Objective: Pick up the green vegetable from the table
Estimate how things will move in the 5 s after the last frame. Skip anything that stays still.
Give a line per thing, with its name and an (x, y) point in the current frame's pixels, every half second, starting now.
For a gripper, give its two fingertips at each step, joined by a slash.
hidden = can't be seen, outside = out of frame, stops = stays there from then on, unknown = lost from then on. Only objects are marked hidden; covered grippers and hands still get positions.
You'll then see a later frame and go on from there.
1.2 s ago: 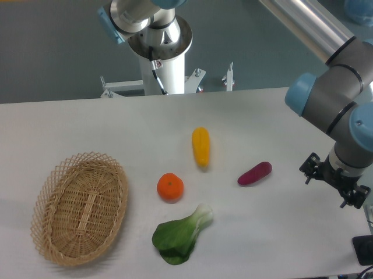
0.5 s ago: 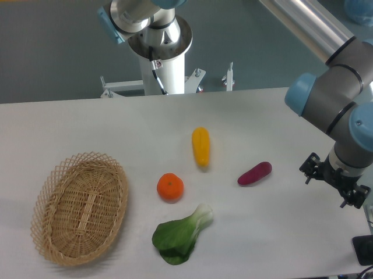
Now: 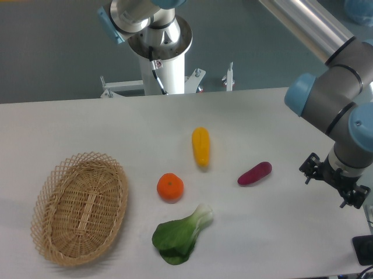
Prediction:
gripper: (339, 203)/(308, 182) (339, 203)/(308, 182) (340, 203)/(308, 182) (339, 203)/(308, 182) (340, 203)/(307, 184) (309, 188)/(278, 170) (242, 168)/(217, 148) (219, 158)/(196, 138) (216, 159)/(193, 141) (214, 156)/(191, 138) (228, 161)/(203, 144)

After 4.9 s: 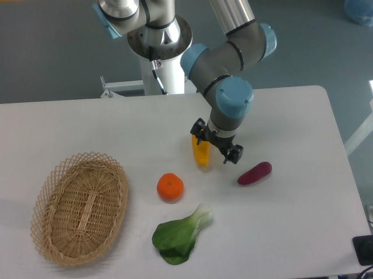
green bok choy: (181, 235) (181, 235) (181, 235) (181, 235) (181, 235) (181, 236) (188, 233) (206, 226) (237, 218) (273, 217) (294, 216)
gripper: (223, 160)/(199, 143) (235, 176)/(207, 161) (227, 208)/(199, 192) (212, 229)/(186, 210) (204, 227)/(179, 208) (199, 227)/(183, 214) (195, 224)/(191, 221) (218, 212)/(213, 209) (251, 201)/(245, 197) (287, 203)/(280, 199) (313, 203)/(306, 198)

